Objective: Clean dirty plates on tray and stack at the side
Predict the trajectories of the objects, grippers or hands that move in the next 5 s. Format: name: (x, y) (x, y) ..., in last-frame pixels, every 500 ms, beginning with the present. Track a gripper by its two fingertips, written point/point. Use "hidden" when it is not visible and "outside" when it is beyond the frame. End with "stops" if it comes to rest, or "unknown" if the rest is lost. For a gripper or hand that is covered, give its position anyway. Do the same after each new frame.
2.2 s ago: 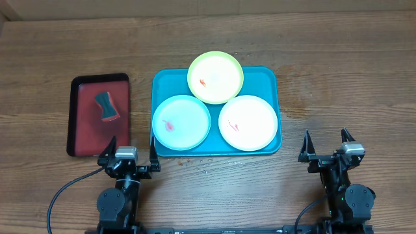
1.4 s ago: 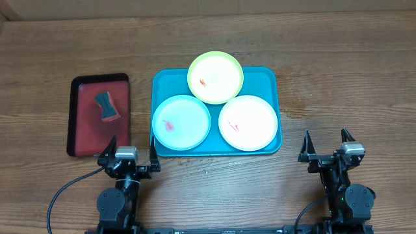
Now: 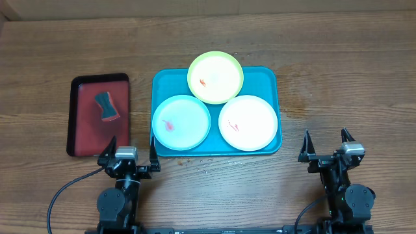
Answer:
robot's left gripper: (115, 139)/(150, 139) (119, 136)/(154, 138) (116, 135)/(158, 150) (113, 144)/(158, 161) (88, 140)/(134, 154) (84, 146)/(134, 161) (97, 85)/(142, 92) (77, 78)/(121, 69) (75, 86)/(112, 70) (63, 105)/(86, 78) (80, 115)/(102, 93)

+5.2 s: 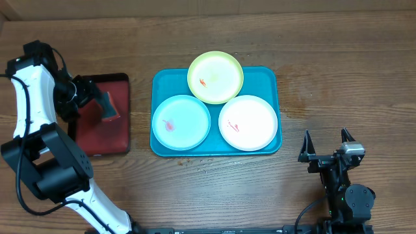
robot's left gripper: (82, 113)/(100, 98) (102, 119)/(119, 110) (109, 115)/(110, 115) (92, 108)/(118, 98) (103, 100)/(105, 99) (97, 114)/(117, 106) (94, 110)/(120, 99) (103, 96)/(103, 95) (95, 117)/(120, 106) (97, 115)/(118, 106) (100, 101)/(106, 98)

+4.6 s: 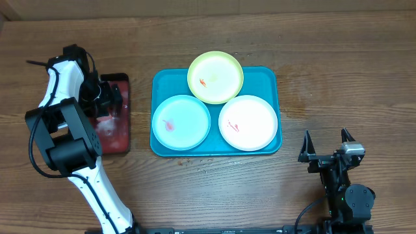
green and pink sponge: (102, 107) (103, 107) (102, 106) (101, 104) (96, 94) (80, 79) (95, 107) (82, 100) (103, 108) (121, 82) (181, 110)
robot's left gripper: (93, 113)/(120, 102) (103, 99)/(104, 99) (100, 113)/(114, 107) (93, 110)/(119, 99) (98, 96)/(98, 96) (82, 78)/(82, 78) (98, 113)/(98, 112) (82, 97)/(82, 97) (100, 106)/(100, 105) (130, 86)/(130, 85) (182, 108)/(182, 108)

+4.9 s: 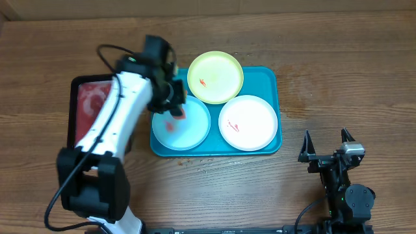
green and pink sponge: (179, 107) (190, 124) (185, 126) stops
robot's left gripper: (179, 105)/(179, 105) (190, 120)/(190, 120) (173, 123)/(192, 119) (142, 73)/(177, 65) (137, 80)/(172, 73) (137, 80)/(172, 73) (137, 80)/(172, 73) (139, 84)/(173, 77) (140, 94)/(174, 87) (145, 105)/(177, 99) (150, 105)/(181, 99)
robot's right gripper: (305, 132)/(341, 130) (305, 132)/(341, 130) (305, 132)/(341, 130) (305, 132)/(341, 130) (295, 146)/(333, 125) (312, 119)/(361, 97) (261, 66)/(284, 55) (208, 85)/(223, 83) (203, 101)/(215, 99) (206, 108)/(215, 106) (208, 115)/(216, 114)

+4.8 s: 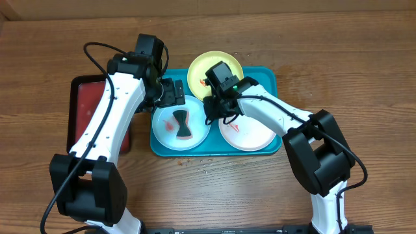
green and pink sponge: (183, 124) (183, 124) (183, 124) (183, 125) (176, 126) (170, 122) (181, 115) (172, 117) (163, 118) (171, 119) (178, 121)
robot's left gripper: (149, 106)/(180, 100) (153, 103)/(180, 97) (169, 113)/(185, 110) (181, 122)/(191, 120) (179, 125)/(179, 125) (162, 111)/(162, 111) (180, 110)/(181, 110) (174, 121)/(174, 121) (154, 124)/(154, 124) (184, 101)/(184, 101) (178, 116)/(178, 116)

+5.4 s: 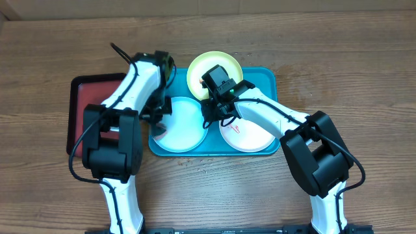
green and pink sponge: (157, 126) (184, 120) (174, 133) (157, 112) (176, 101) (187, 117) (161, 124) (147, 108) (114, 99) (94, 104) (104, 112)
light blue plate: (179, 125) (179, 124) (179, 124) (179, 124) (179, 124) (179, 124) (177, 124) (182, 123) (178, 119) (177, 103) (178, 95)
robot's left gripper: (153, 122)/(153, 122) (184, 115)/(184, 115) (171, 130)/(171, 130) (152, 107)/(152, 107) (175, 96)/(175, 96) (182, 112)/(183, 112) (153, 119)/(153, 119) (140, 100)/(141, 100) (101, 94)/(102, 94) (80, 97)/(81, 97) (98, 105)/(99, 105)
robot's right gripper: (208, 115)/(214, 113) (208, 115)/(214, 113) (208, 114)/(214, 113) (208, 114)/(214, 113) (208, 114)/(214, 113) (208, 114)/(214, 113) (208, 115)/(213, 113) (211, 115)/(211, 115) (204, 106)/(204, 106) (204, 92)/(204, 92) (201, 84)/(201, 84)

